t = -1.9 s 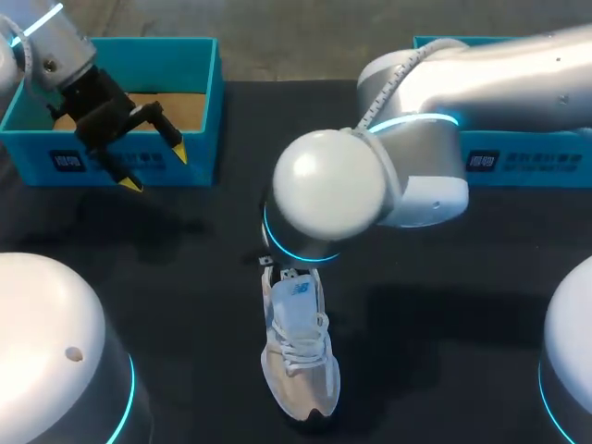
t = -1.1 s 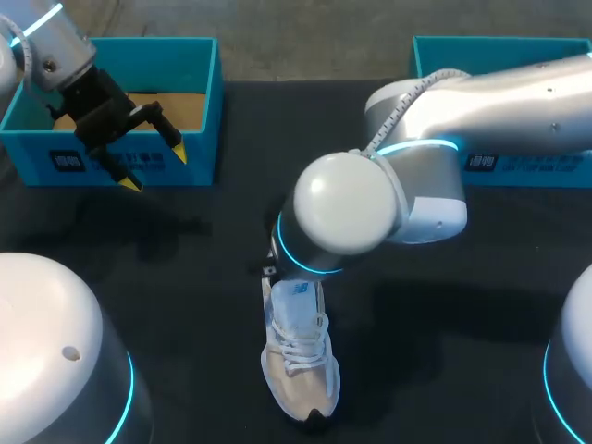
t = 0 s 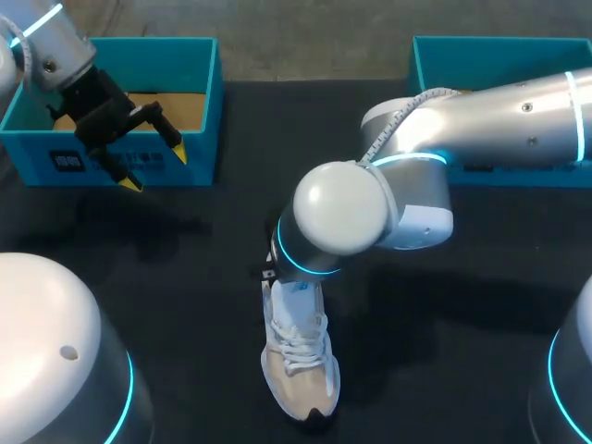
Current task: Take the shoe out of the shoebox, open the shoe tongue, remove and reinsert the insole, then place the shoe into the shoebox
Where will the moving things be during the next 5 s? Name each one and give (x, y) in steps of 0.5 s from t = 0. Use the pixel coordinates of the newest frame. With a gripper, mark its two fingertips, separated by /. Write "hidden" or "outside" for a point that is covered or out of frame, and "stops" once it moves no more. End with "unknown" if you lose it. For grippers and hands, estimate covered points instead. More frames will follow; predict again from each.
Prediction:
robot's right gripper: (281, 274)/(281, 274) (280, 272)/(280, 272) (276, 267)/(276, 267) (274, 278)/(274, 278) (278, 277)/(278, 277) (280, 277)/(280, 277) (273, 282)/(273, 282) (278, 276)/(278, 276) (283, 282)/(295, 278) (279, 289)/(303, 281) (268, 291)/(315, 277)

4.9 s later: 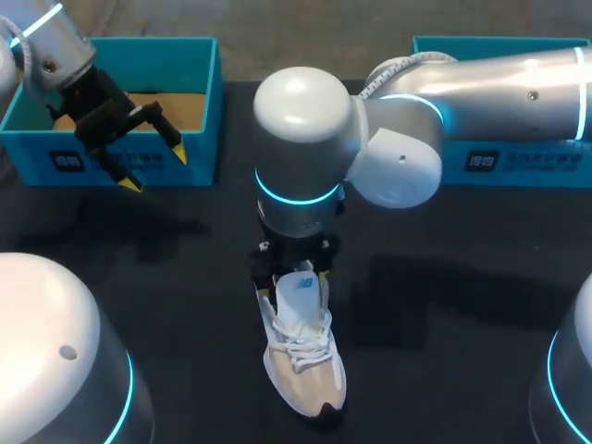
robot's right gripper: (269, 290)/(313, 277) (267, 297)/(316, 283) (264, 305)/(314, 289) (261, 312)/(312, 298) (266, 316)/(318, 301) (273, 313)/(308, 303) (284, 311)/(303, 305) (288, 305)/(305, 299) (287, 302)/(302, 297) (282, 300)/(299, 295) (280, 296)/(297, 290)

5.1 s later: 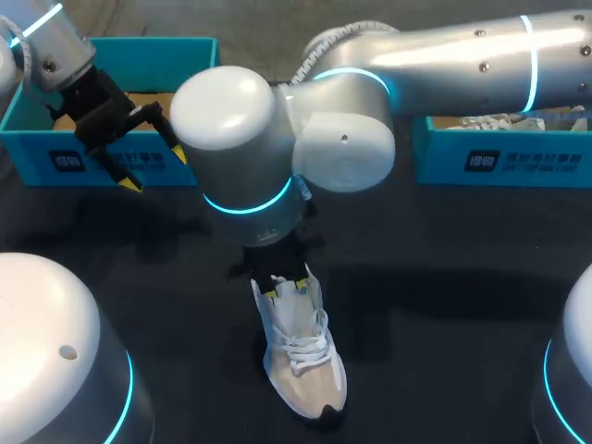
robot's right gripper: (277, 293)/(295, 287) (263, 276)/(292, 258) (244, 278)/(283, 238) (261, 275)/(291, 231) (266, 276)/(271, 224) (272, 269)/(256, 220) (276, 263)/(260, 219) (284, 266)/(269, 224) (287, 267)/(271, 228) (284, 264)/(274, 239) (281, 260)/(278, 252)

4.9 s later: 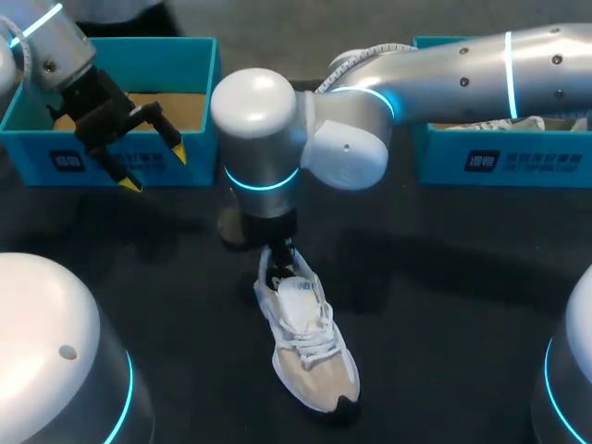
white and beige sneaker: (306, 329) (315, 316) (339, 281) (354, 271) (352, 264) (393, 208) (434, 162) (442, 147) (471, 118) (512, 86) (527, 76)
robot's right gripper: (281, 260)/(278, 253) (287, 241)/(284, 233) (306, 203)/(303, 195) (320, 190)/(317, 182) (324, 181)/(321, 172) (368, 128)/(364, 119) (406, 90)/(402, 82) (412, 81)/(408, 73) (434, 59)/(431, 52) (476, 25)/(472, 18) (485, 21)/(481, 14)

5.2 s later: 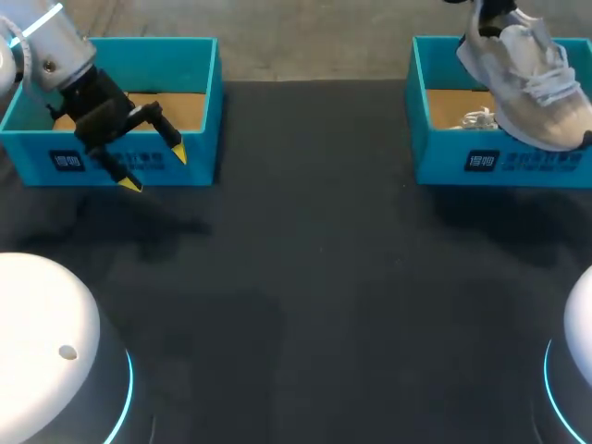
white and beige sneaker: (525, 75) (540, 53) (538, 40) (537, 37) (526, 34) (502, 28) (493, 25) (490, 21) (499, 10) (504, 12) (509, 19)
robot's left gripper: (183, 161)/(143, 187) (183, 161)/(143, 187) (183, 161)/(143, 187) (183, 161)/(143, 187) (184, 147)/(146, 176) (156, 129)/(118, 164) (142, 124)/(117, 163) (135, 121)/(118, 160) (115, 124)/(120, 156) (88, 130)/(111, 149) (71, 127)/(98, 140)
robot's right gripper: (484, 20)/(480, 13) (498, 3)/outside outside outside outside outside (532, 4)/outside (538, 9)/(544, 5) (558, 9)/(565, 7) (569, 19)/(577, 18) (576, 24)/(584, 22)

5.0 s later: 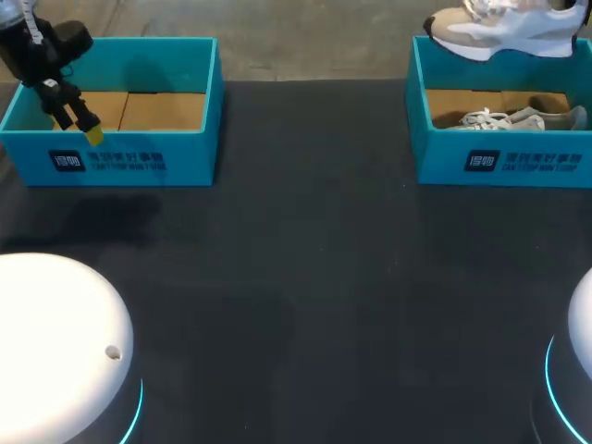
white and beige sneaker: (509, 19) (513, 21) (519, 26) (522, 31) (522, 37) (519, 46) (515, 57) (512, 65) (510, 71) (507, 74) (505, 75)
robot's left gripper: (71, 127)/(98, 140) (71, 127)/(99, 139) (48, 125)/(88, 129) (31, 122)/(79, 123) stops
robot's right gripper: (576, 24)/(584, 22) (578, 24)/(586, 23) outside (590, 31)/outside outside (584, 44)/outside (581, 55)/(589, 53) (577, 64)/(586, 63) (578, 70)/(586, 69) (572, 73)/(580, 72) (571, 78)/(579, 77)

